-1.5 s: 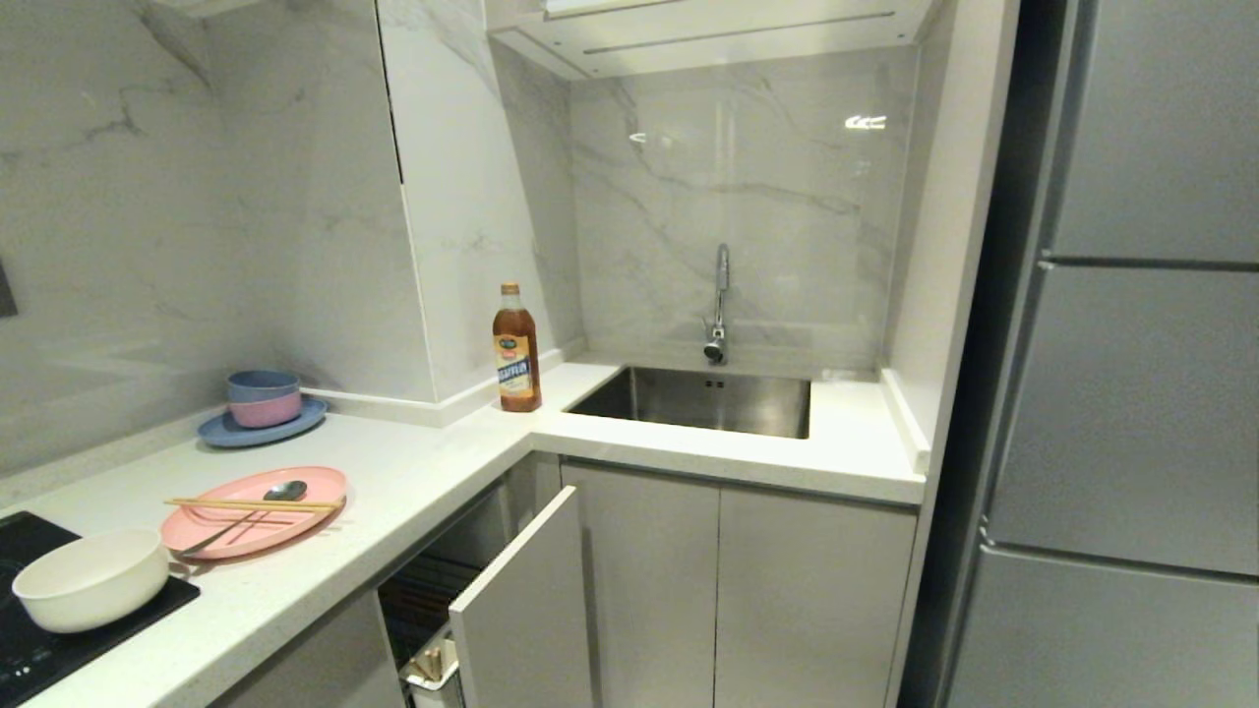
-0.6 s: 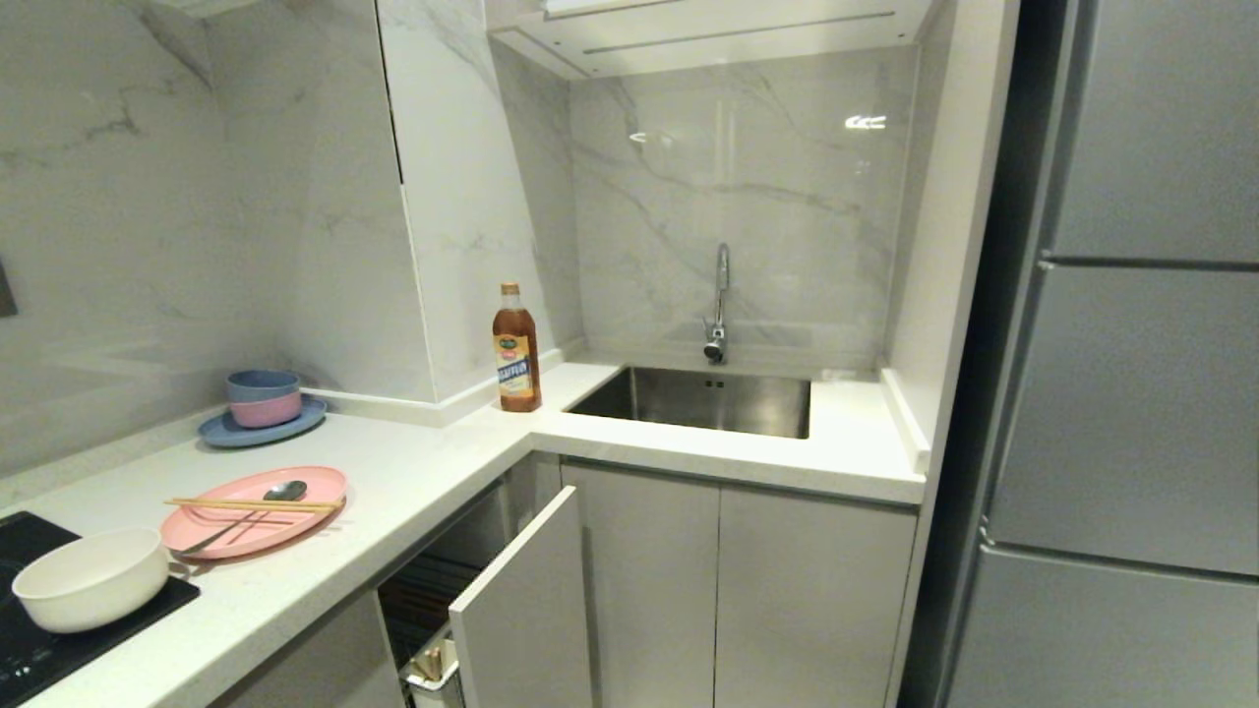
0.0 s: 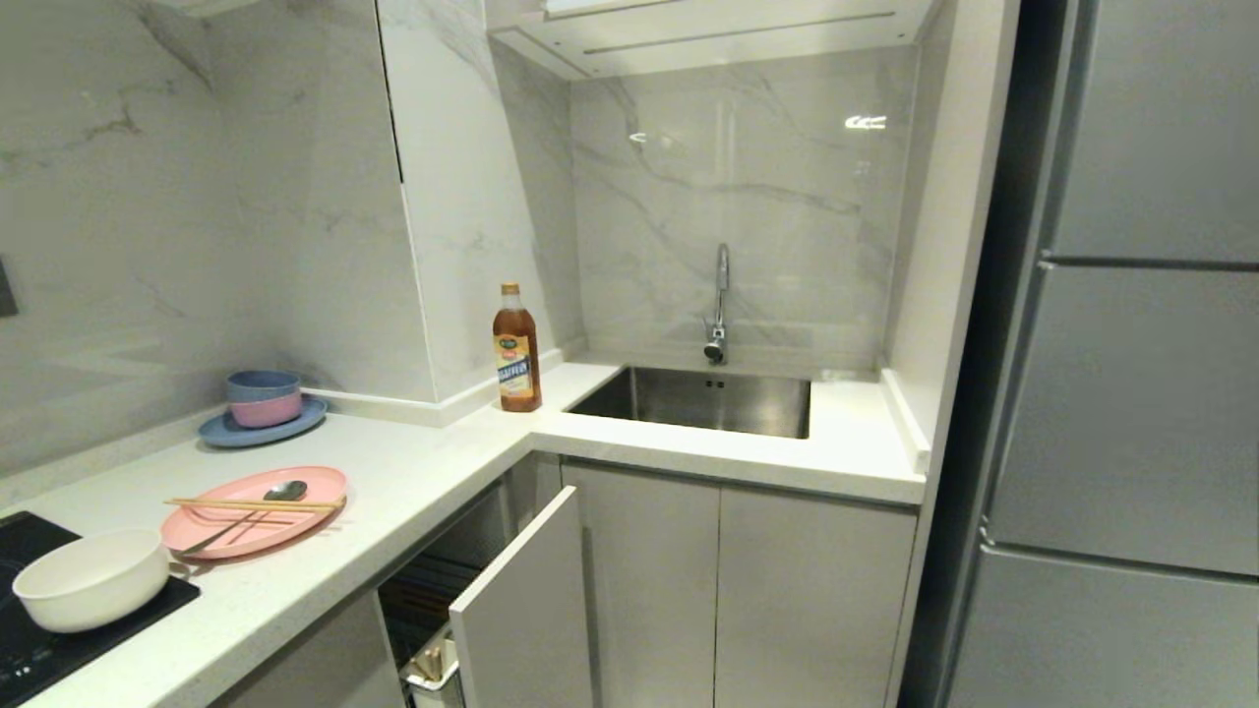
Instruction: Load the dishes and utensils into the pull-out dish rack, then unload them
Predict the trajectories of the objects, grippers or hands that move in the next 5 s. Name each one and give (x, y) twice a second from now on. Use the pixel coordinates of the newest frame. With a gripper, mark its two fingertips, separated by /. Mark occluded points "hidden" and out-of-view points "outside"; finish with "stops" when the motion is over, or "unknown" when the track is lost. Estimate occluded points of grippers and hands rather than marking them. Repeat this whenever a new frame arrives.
black robot gripper: outside outside (185, 396)/(160, 391) (376, 460)/(296, 445) (452, 484)/(354, 474) (476, 501)/(381, 492) (500, 519)/(409, 511) (522, 534)/(432, 526) (538, 536)/(447, 529) (549, 541)/(460, 534) (559, 555)/(468, 545)

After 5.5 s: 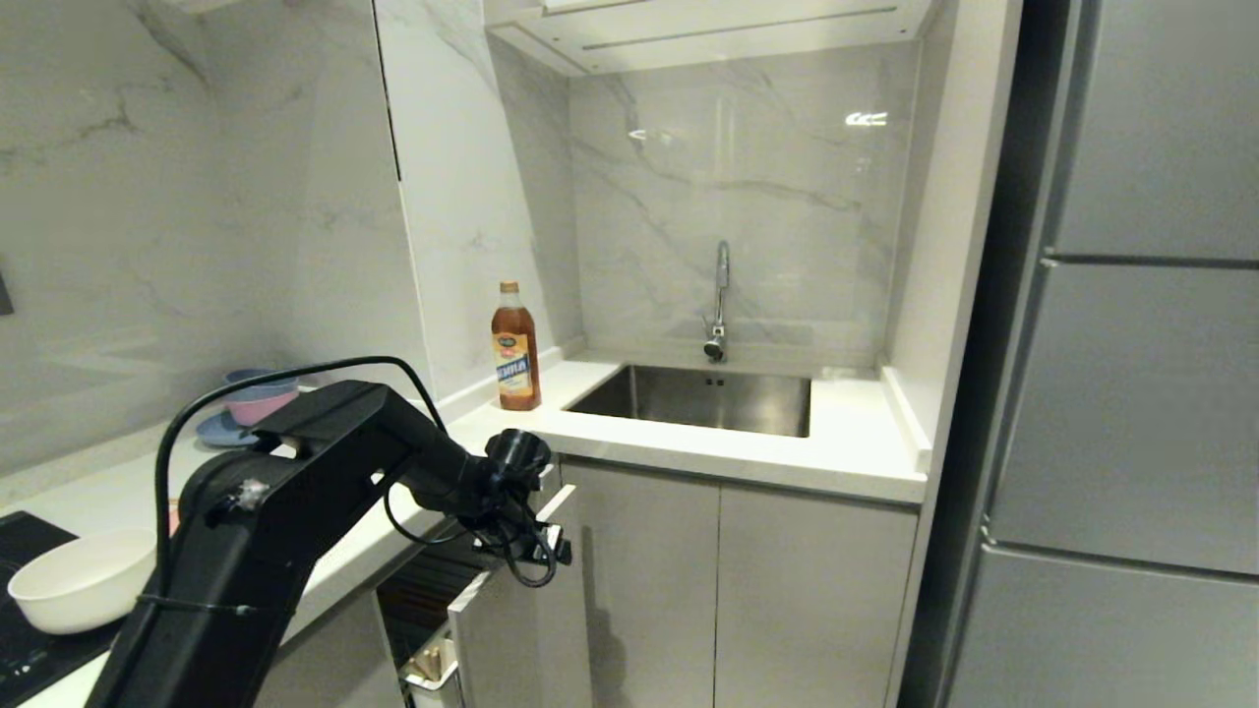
pull-out wire dish rack with grey front panel: (472, 633) (474, 633) (481, 635) (489, 636) (504, 640) (517, 642) (526, 645) (536, 647) (547, 650) (559, 654) (571, 657)
black robot gripper: (569, 561)/(478, 545) (576, 566)/(485, 548) (588, 567)/(498, 551) (600, 572)/(509, 553) (628, 580)/(535, 557) (647, 593)/(553, 564) (654, 608)/(561, 570) (664, 622)/(576, 580) (675, 636)/(592, 591) (687, 650)/(608, 603) (699, 668)/(621, 616)

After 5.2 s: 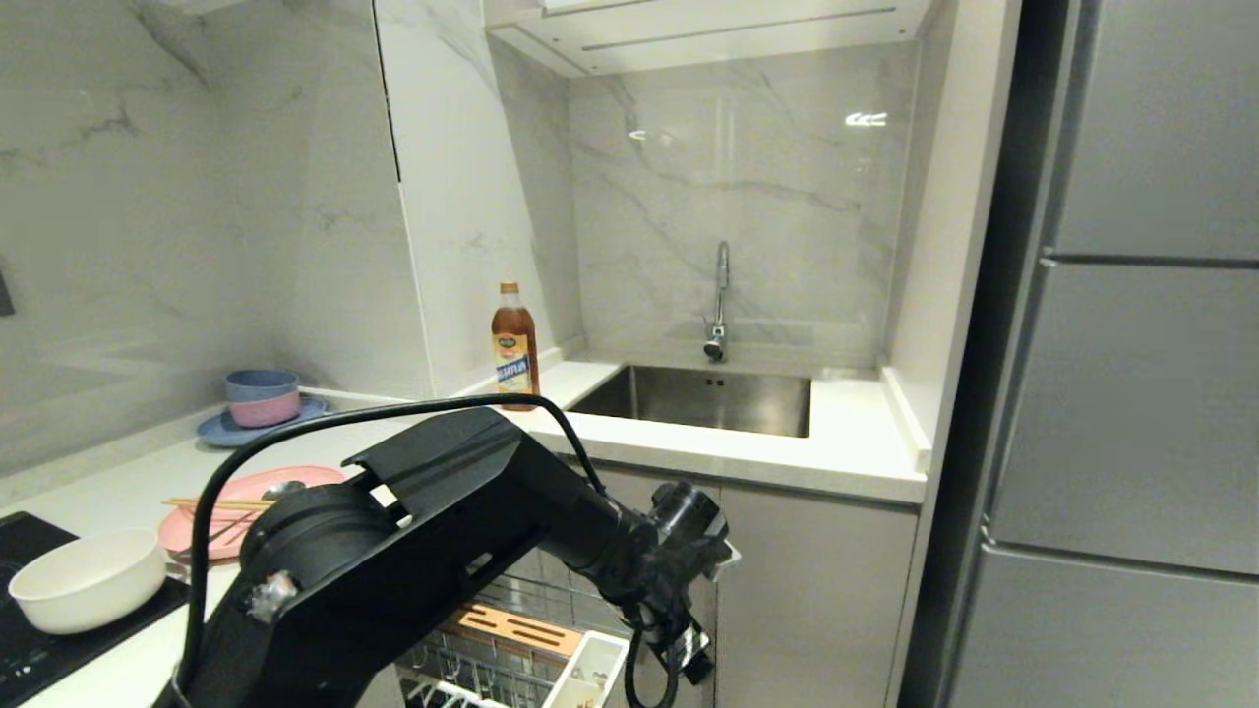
black robot gripper: (704, 675)/(626, 621) (710, 633)/(630, 589) (703, 582)/(625, 547) (621, 464)/(564, 445) (384, 352)/(346, 349) (185, 295)/(157, 301) outside outside outside outside outside

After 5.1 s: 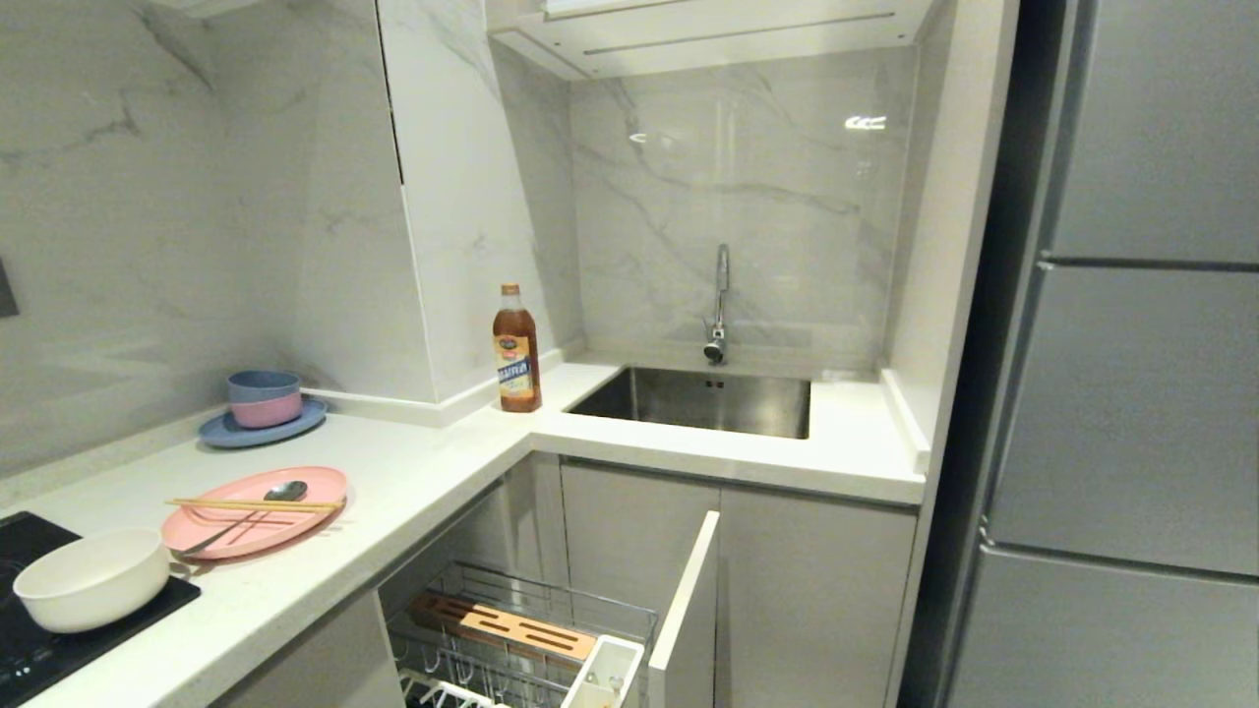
pull-out wire dish rack with grey front panel: (559, 655) (562, 677) (563, 684) (563, 684) (562, 681) (561, 675) (559, 662) (554, 641) (548, 622) (540, 604) (535, 586)

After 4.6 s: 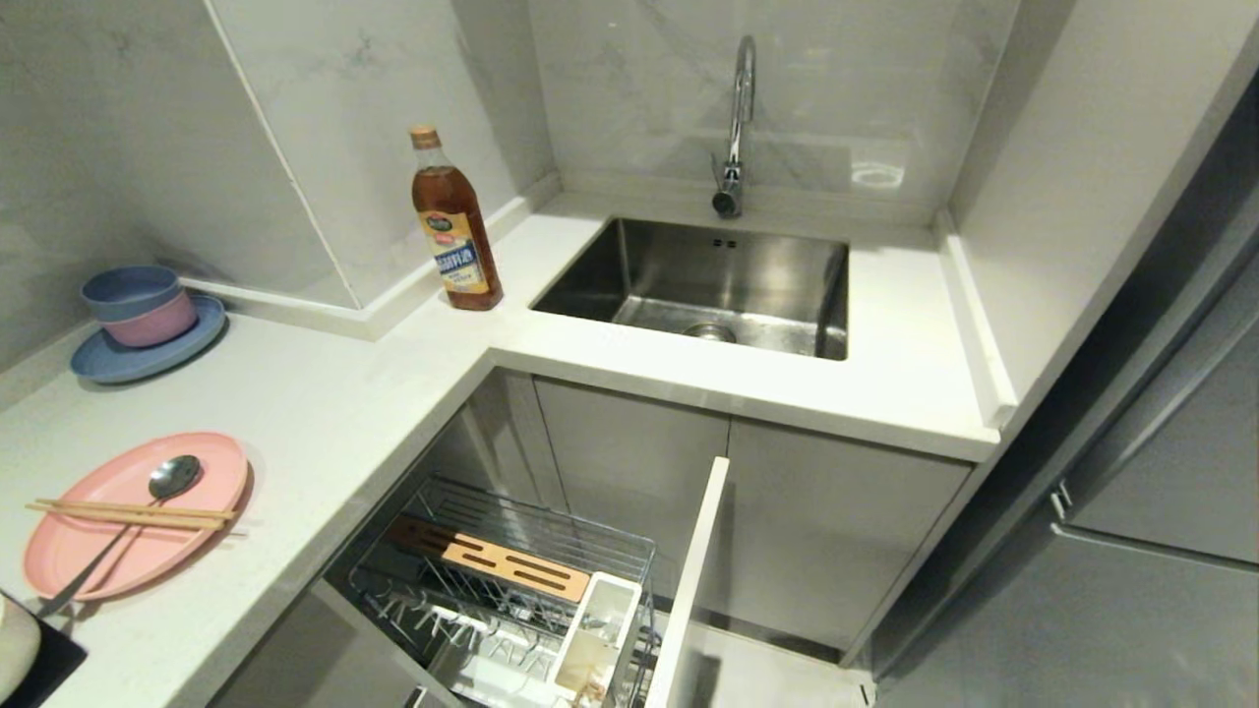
pull-out wire dish rack with grey front panel: (539, 600) (533, 582) (528, 565) (519, 553) (510, 541) (501, 530) (485, 513) (476, 503) stops

